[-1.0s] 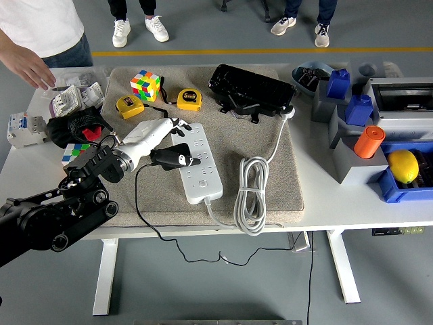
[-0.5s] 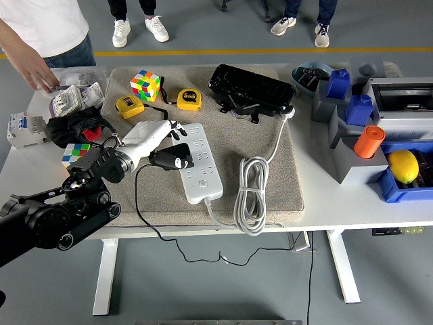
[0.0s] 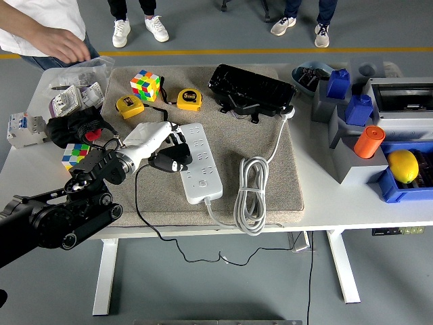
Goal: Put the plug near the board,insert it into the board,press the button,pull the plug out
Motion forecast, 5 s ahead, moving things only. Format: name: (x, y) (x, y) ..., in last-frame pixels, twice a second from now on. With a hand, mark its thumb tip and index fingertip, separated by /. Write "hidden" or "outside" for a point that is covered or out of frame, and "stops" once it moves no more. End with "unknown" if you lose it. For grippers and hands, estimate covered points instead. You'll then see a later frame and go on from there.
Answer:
black power adapter: (177, 155) (178, 155) (178, 155) (178, 152) (181, 146) (168, 138) (149, 137) (142, 143) (141, 148) (139, 153) (137, 154)
white and black robot hand: (186, 168)/(184, 142) (187, 167)/(185, 142) (186, 167)/(183, 142) (187, 164)/(182, 140) (189, 157)/(184, 133) (177, 150)/(171, 126) (158, 149)/(152, 124) (151, 155)/(144, 131) (151, 159)/(144, 136) (150, 163)/(144, 139) (156, 158)/(146, 129)
human hand: (83, 54)/(88, 59) (160, 101)/(169, 111) (190, 119)/(202, 132) stops

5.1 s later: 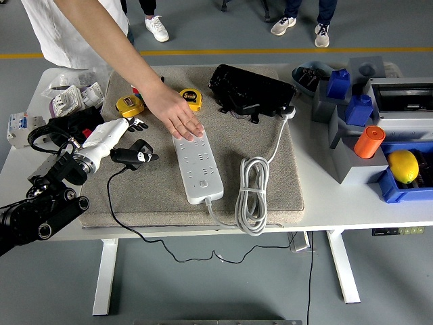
white and black robot hand: (158, 157)/(147, 127) (149, 137)/(130, 108) (103, 108)/(87, 89) (62, 99)/(50, 88) (50, 94)/(39, 85) (50, 92)/(38, 83) (47, 89)/(35, 81) (49, 87)/(37, 79) stops
human hand: (191, 119)/(203, 131) (188, 110)/(199, 122) (175, 75)/(181, 89) outside (22, 8)/(32, 15) outside outside outside outside outside outside

